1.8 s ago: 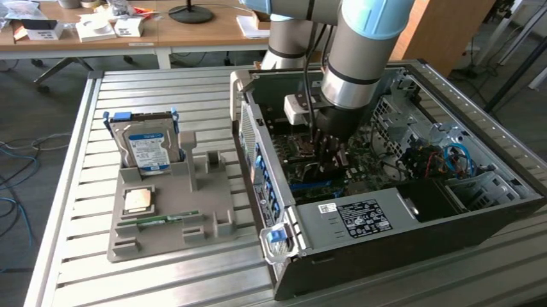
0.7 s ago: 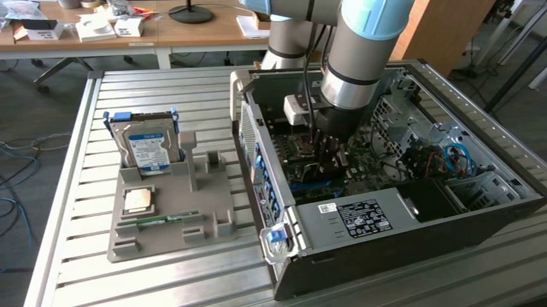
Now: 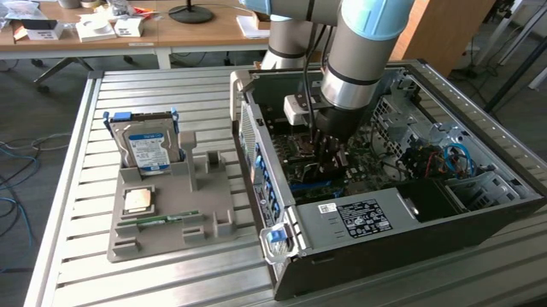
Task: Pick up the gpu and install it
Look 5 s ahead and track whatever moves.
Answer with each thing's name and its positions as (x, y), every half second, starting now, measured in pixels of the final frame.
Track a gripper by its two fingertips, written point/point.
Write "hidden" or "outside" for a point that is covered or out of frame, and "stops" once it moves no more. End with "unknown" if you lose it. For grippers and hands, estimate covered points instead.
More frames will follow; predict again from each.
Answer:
gripper: (317, 167)/(320, 173) (317, 167)/(320, 173) (316, 165)/(320, 175) (315, 161)/(322, 178) (315, 161)/(322, 177) (315, 159)/(323, 176) (316, 157)/(323, 174) (316, 155)/(324, 171) (317, 152)/(325, 169) stops

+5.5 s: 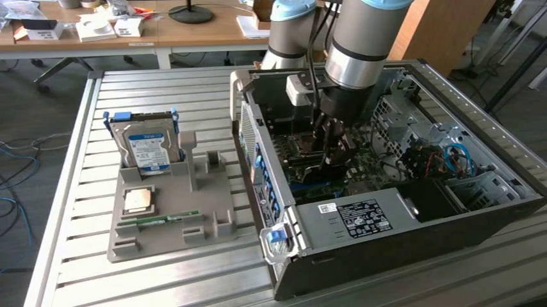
gripper: (318, 149)/(325, 166) (318, 148)/(326, 165) (318, 146)/(326, 163) (318, 145)/(327, 162) (319, 144)/(327, 161) (319, 144)/(327, 161) (319, 144)/(327, 160) (319, 143)/(327, 160) (319, 143)/(327, 160) (320, 140)/(328, 157) (321, 137)/(329, 154)

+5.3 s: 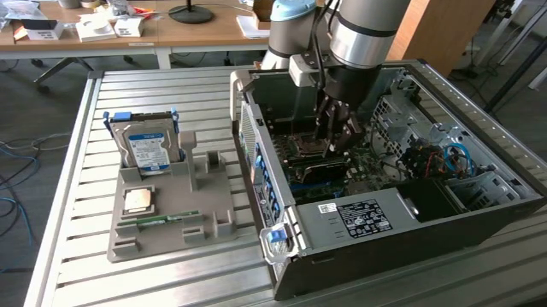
gripper: (321, 137)/(329, 154) (321, 136)/(329, 153) (321, 135)/(330, 151) (321, 134)/(330, 151) (321, 134)/(330, 151) (322, 136)/(329, 150) (324, 140)/(327, 147) (325, 143)/(325, 144) (325, 143)/(325, 144) (324, 147)/(325, 147) (324, 150)/(324, 151)

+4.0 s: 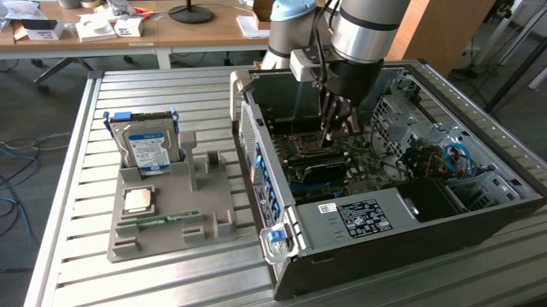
gripper: (325, 143)/(325, 144) (324, 147)/(325, 147) (324, 150)/(324, 151) (323, 154)/(323, 154) (322, 158)/(322, 158) (322, 158)/(322, 158) (322, 160)/(322, 160) stops

